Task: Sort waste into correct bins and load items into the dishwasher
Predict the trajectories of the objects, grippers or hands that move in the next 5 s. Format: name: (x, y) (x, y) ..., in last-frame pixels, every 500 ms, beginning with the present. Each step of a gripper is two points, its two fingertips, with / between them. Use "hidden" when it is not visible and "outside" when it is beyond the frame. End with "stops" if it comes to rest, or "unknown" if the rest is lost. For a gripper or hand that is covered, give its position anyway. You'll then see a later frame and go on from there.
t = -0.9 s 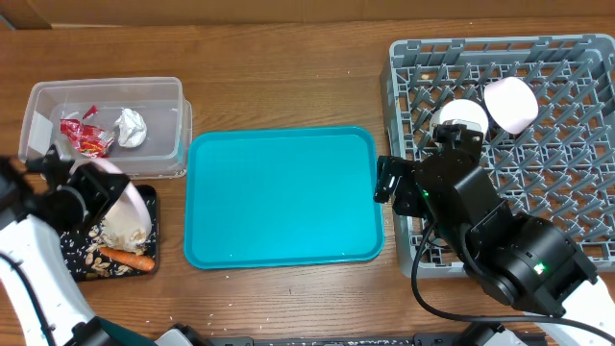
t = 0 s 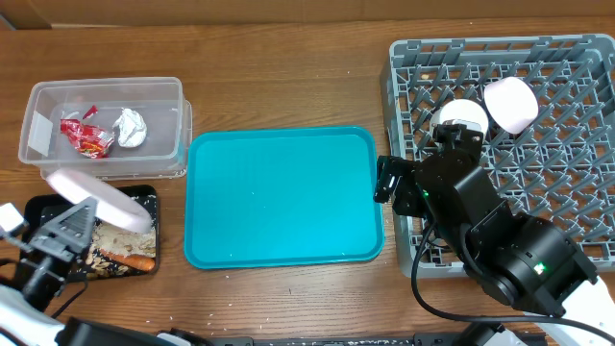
pale pink plate: (100, 200) (227, 129) (344, 71) (394, 80) (401, 102) (401, 114) stops
left gripper: (93, 200)/(95, 208) (228, 151)/(224, 159) (344, 93)/(339, 100) (397, 79)/(393, 86) (376, 93)/(365, 94) (329, 103)/(306, 93) (238, 161)/(181, 162) (220, 169)/(155, 173) (228, 157)/(166, 161) (240, 152)/(181, 154) (251, 156)/(193, 156)
right gripper: (381, 196)/(452, 136) (381, 196)/(452, 136) (381, 196)/(452, 136) (381, 196)/(452, 136) (381, 196)/(452, 136) (381, 196)/(452, 136) (381, 196)/(452, 136) (448, 191)/(505, 169) (538, 184)/(578, 212) (477, 187)/(511, 206) (463, 185)/(495, 199)

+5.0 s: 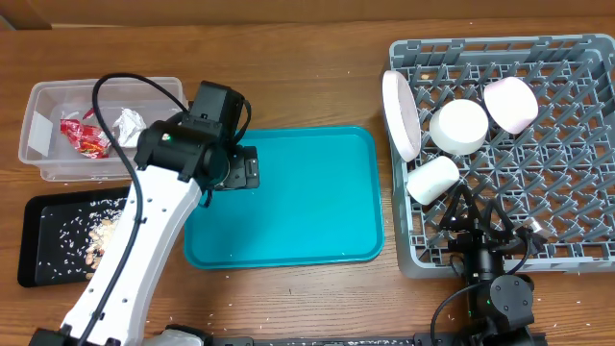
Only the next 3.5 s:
left gripper: (252, 157)/(194, 156) (252, 161)/(192, 161) (237, 170)/(171, 173) (209, 195)/(143, 200) (221, 201)/(165, 203) (223, 201)/(167, 202) stops

